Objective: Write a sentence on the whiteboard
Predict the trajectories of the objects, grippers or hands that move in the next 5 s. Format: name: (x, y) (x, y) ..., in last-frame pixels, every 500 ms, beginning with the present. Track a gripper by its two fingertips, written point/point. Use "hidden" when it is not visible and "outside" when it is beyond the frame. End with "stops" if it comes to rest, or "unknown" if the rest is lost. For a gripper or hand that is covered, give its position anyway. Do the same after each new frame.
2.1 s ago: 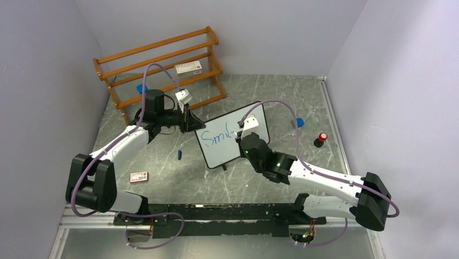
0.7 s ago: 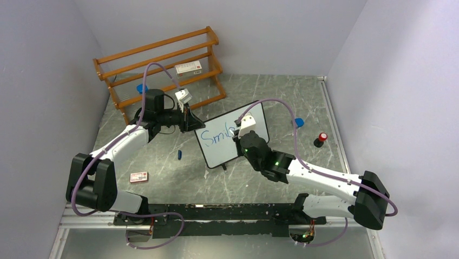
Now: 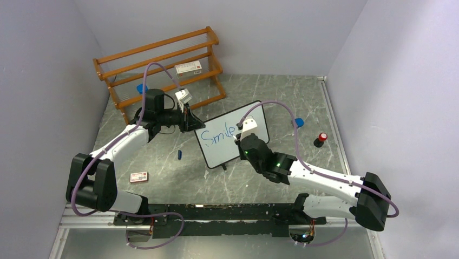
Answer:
white marker pen: (240, 141) (242, 140) (243, 139) (245, 138) (245, 137) (246, 137) (251, 136) (250, 130) (249, 126) (249, 130) (250, 133)
robot's right gripper: (239, 142)/(240, 141) (242, 141)/(243, 141) (245, 138)/(247, 138) (244, 138)/(246, 137) (244, 138)/(246, 137) (244, 140)/(246, 140) (251, 137)/(253, 136) (250, 130)/(252, 130) (247, 127)/(249, 126) (248, 131)/(250, 130) (249, 135)/(251, 134)

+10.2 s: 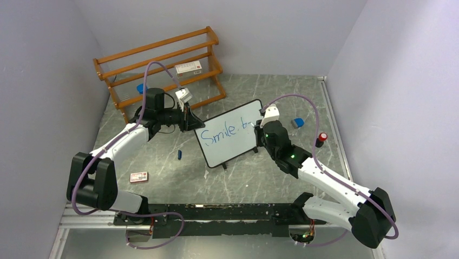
white marker pen: (257, 129) (258, 128) (258, 128) (256, 129) (255, 130) (258, 130) (260, 130) (260, 131) (256, 133) (250, 137) (243, 143)
robot's right gripper: (256, 129)/(258, 129) (257, 128)/(259, 127) (256, 128)/(257, 128) (253, 129)/(255, 128) (253, 131)/(255, 131) (257, 133)/(258, 133) (258, 130)/(260, 130) (260, 131)/(261, 130) (256, 133)/(257, 133) (249, 138)/(251, 137) (242, 144)/(243, 144)

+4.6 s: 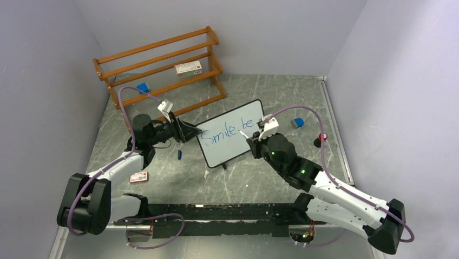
white marker pen: (248, 138) (242, 144) (235, 152) (227, 160) (224, 161) (224, 158) (224, 154) stops
robot's right gripper: (248, 139)/(250, 138) (241, 145)/(242, 145) (235, 154)/(237, 153) (228, 162)/(229, 161) (226, 160)/(227, 159) (227, 156)/(229, 155) (227, 154)/(229, 153) (225, 154)/(226, 153) (223, 157)/(224, 156) (228, 158)/(229, 157) (228, 154)/(229, 154)

